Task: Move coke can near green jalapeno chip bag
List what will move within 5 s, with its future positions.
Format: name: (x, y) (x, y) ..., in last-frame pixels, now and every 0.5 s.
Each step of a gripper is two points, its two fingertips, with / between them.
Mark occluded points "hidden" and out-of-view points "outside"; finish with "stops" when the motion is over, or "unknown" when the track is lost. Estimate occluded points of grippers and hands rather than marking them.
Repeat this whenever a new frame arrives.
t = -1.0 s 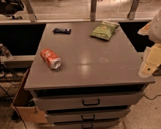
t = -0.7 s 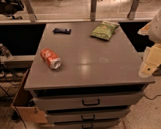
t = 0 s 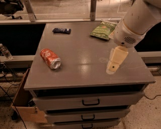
red coke can: (51, 59) (51, 59) (51, 59) (51, 59) (51, 59) (50, 59) (50, 59) (58, 53) (64, 47) (68, 47) (78, 46)
robot gripper with yellow fingers: (110, 72)/(110, 37) (86, 71)/(90, 40) (67, 71)/(75, 42) (55, 72)/(65, 44) (43, 72)/(55, 46) (40, 70)/(51, 49) (45, 65)/(51, 55) (55, 59)/(60, 49) (61, 53)/(66, 43) (65, 53)/(69, 43) (76, 52)/(79, 42)

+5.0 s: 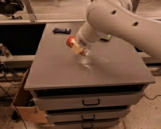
red coke can: (78, 46) (99, 37) (115, 34) (124, 33) (123, 35) (122, 36) (122, 38) (121, 39) (120, 39) stops
robot gripper with yellow fingers: (76, 52)/(79, 42) (97, 43)/(99, 33) (112, 40)/(115, 30) (121, 39)/(123, 29) (119, 39)/(122, 30) (119, 40)/(122, 31) (118, 42)/(121, 32) (116, 44)/(119, 32) (113, 47)/(116, 30) (113, 47)/(117, 30) (116, 44)/(121, 27)

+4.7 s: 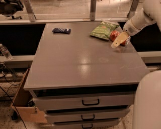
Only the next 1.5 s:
robot gripper with yellow fingers: (113, 46)/(117, 29) (118, 43)/(124, 26) (126, 43)/(140, 20) (133, 44)/(153, 16)

